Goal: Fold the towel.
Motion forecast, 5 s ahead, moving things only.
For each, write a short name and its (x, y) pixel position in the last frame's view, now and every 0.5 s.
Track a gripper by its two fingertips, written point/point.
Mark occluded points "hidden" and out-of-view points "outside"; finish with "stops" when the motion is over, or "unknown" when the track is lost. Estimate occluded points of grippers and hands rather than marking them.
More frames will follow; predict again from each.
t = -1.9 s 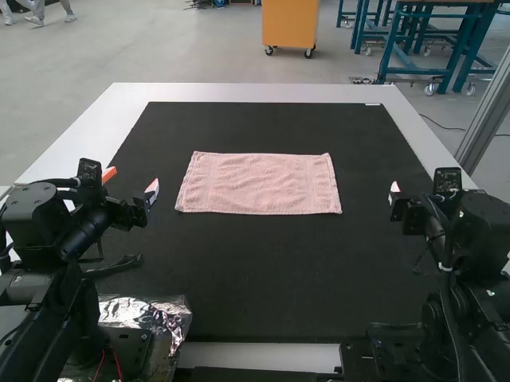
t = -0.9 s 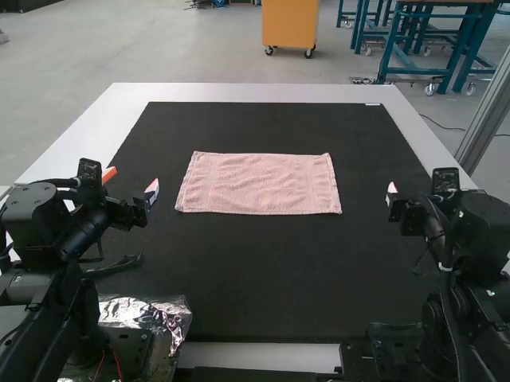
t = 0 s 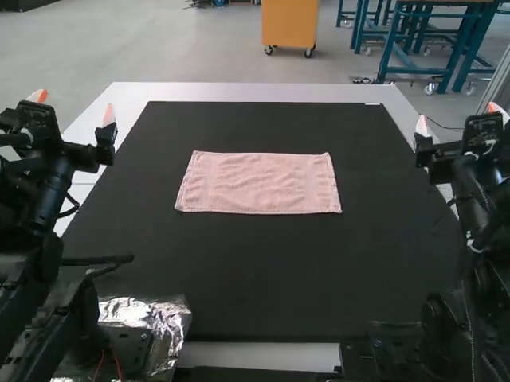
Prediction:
robot's left gripper: (44, 97)/(107, 107) (120, 134)/(158, 133) (148, 161)/(182, 162) (156, 163)/(189, 164) (165, 165)/(195, 166) (168, 163)/(197, 164) (169, 166)/(197, 166) (187, 166)/(187, 166) (187, 158)/(187, 158) (180, 158)/(180, 158) (174, 161)/(174, 161)
robot's right gripper: (421, 124)/(484, 108) (373, 149)/(412, 147) (355, 159)/(387, 159) (333, 171)/(361, 170) (325, 170)/(351, 167) (322, 170)/(347, 165) (319, 167)/(343, 162) (322, 166)/(323, 166) (323, 166)/(323, 166) (330, 152)/(330, 152) (334, 164)/(334, 164)

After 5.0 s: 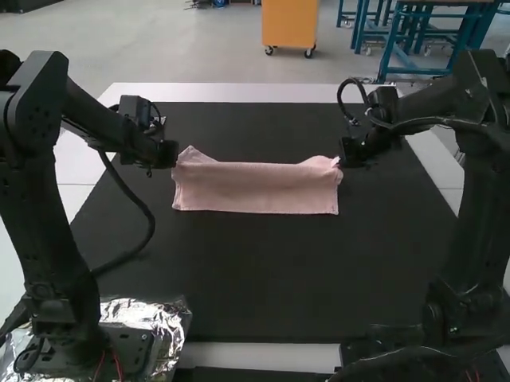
pink towel: (257, 185) (257, 196) (257, 198) (257, 198) (257, 198) (258, 198) (279, 194) (266, 193) (251, 193) (247, 194) (247, 195)
robot's left gripper: (174, 161)/(174, 161) (169, 181)/(173, 181) (138, 182)/(171, 179) (137, 176)/(169, 172) (137, 175)/(169, 171) (140, 174)/(172, 171) (140, 171)/(172, 167) (147, 169)/(179, 167) stops
robot's right gripper: (334, 164)/(334, 164) (335, 186)/(338, 186) (329, 190)/(354, 186) (327, 192)/(352, 188) (325, 200)/(349, 195) (332, 198)/(332, 198) (358, 175)/(358, 175) (287, 172)/(287, 172) (247, 178)/(247, 178) (215, 177)/(231, 171) (241, 156)/(241, 156)

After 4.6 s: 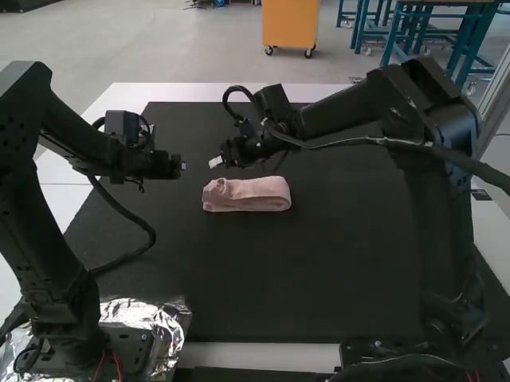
robot's left gripper: (151, 168)/(182, 166) (150, 168)/(182, 166) (153, 169)/(185, 166) (154, 160)/(186, 157) (149, 125)/(183, 121) (130, 88)/(169, 84) (55, 28)/(109, 23) outside (52, 96)/(108, 101) (87, 161)/(131, 159) (92, 180)/(134, 173)
robot's right gripper: (215, 169)/(229, 164) (243, 168)/(243, 168) (244, 191)/(244, 191) (244, 198)/(244, 198) (241, 97)/(263, 95) (313, 15)/(343, 14) (420, 19)/(462, 11) (493, 38)/outside (441, 97)/(503, 95) (395, 174)/(441, 169) (390, 189)/(435, 182)

